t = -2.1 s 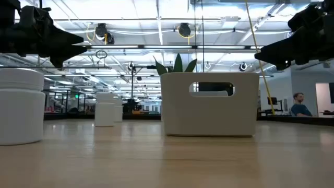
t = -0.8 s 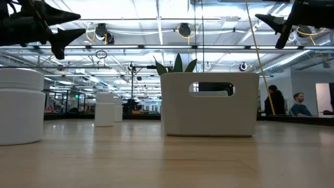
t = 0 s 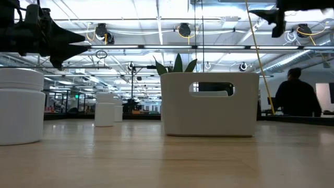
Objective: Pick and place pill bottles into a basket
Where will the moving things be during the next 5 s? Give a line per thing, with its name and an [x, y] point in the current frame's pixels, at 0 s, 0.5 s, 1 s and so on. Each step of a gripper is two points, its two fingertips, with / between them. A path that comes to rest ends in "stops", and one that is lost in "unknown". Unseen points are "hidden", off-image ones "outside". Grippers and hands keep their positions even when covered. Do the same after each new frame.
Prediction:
robot's right gripper: outside/[248, 11] [219, 38]/[229, 50] [209, 63]/[224, 75] [211, 85]/[227, 90] [214, 96]/[229, 98] [218, 102]/[233, 103] [216, 101]/[229, 103] [218, 101]/[228, 103] [228, 108]/[234, 109] [217, 104]/[226, 106] [206, 101]/[219, 105]

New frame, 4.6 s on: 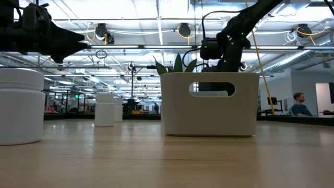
white pill bottle: hidden hidden hidden hidden hidden hidden [194, 5] [180, 2] [187, 29] [200, 69] [206, 96]
robot's right gripper: [214, 103]/[224, 106] [205, 100]/[218, 104] [206, 104]/[217, 107] [209, 103]/[215, 105] [203, 68]/[208, 73] [200, 25]/[203, 33] outside outside [188, 24]/[193, 30] [196, 68]/[201, 72] [200, 90]/[205, 92]

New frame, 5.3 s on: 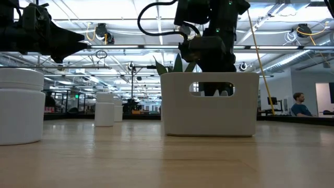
robot's right gripper: [207, 100]/[212, 101] [205, 101]/[210, 102] [204, 99]/[212, 102] [200, 71]/[210, 79] [215, 21]/[225, 40] outside outside outside outside outside outside

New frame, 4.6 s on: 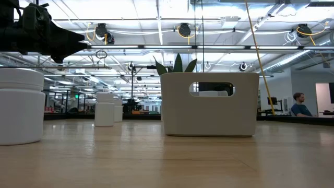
white pill bottle: hidden hidden hidden hidden hidden [287, 24] [225, 1] hidden hidden [182, 20] [185, 46]
robot's right gripper: outside outside outside outside outside [287, 11]/[303, 23] outside/[238, 2] outside outside [186, 9]/[192, 18] [189, 40]/[196, 46]

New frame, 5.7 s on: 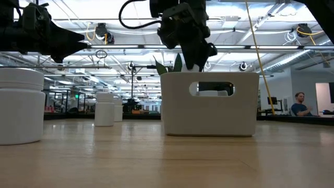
white pill bottle: [189, 82] [189, 92] [188, 102] [189, 109] stops
robot's right gripper: [193, 73]/[199, 77] [195, 92]/[202, 95] [189, 92]/[196, 96] [191, 92]/[200, 96] [190, 79]/[199, 85] [181, 29]/[182, 29] [206, 15]/[206, 15] [237, 33]/[237, 33] [253, 37]/[253, 37] [262, 49]/[262, 49] [260, 51]/[260, 51]

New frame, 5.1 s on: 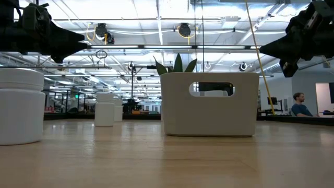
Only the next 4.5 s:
robot's left gripper: [88, 46]/[85, 39] [87, 34]/[83, 18] [80, 13]/outside [104, 1]/outside [119, 44]/[132, 36] [116, 76]/[132, 73] [107, 94]/[120, 94] [112, 99]/[126, 98] [114, 104]/[128, 102] [112, 104]/[124, 103]

